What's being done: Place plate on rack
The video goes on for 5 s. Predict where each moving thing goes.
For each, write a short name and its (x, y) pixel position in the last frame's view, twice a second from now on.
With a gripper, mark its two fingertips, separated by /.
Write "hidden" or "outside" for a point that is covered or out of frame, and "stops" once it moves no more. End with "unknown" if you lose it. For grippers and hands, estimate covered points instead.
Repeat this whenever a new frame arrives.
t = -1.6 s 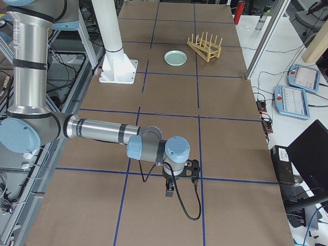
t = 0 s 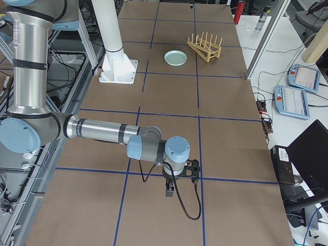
pale green plate: (175, 58) (175, 58) (175, 58) (175, 58) (175, 58) (175, 58) (175, 58) (175, 57) (179, 52) (186, 44) (197, 37)
robot's left gripper: (192, 7)/(191, 11) (194, 21)/(195, 25) (191, 38)/(194, 44) (184, 54)/(188, 61) (179, 61)/(182, 67) (178, 64)/(179, 68) (178, 65)/(178, 67) (178, 65)/(178, 66) (180, 64)/(180, 64) (189, 47)/(189, 47) (208, 21)/(208, 21)

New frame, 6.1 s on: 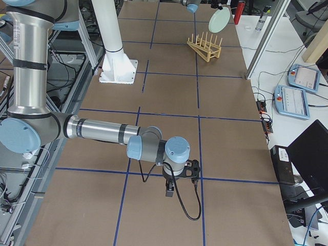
pale green plate: (219, 20) (219, 25) (217, 30) (215, 35) (214, 37) stops
robot's left gripper: (221, 12)/(221, 12) (220, 18)/(220, 18) (218, 23)/(218, 23) (215, 29)/(216, 29) (214, 33)/(217, 29) (208, 31)/(213, 27) (200, 20)/(201, 22) (196, 0)/(194, 5) outside stops

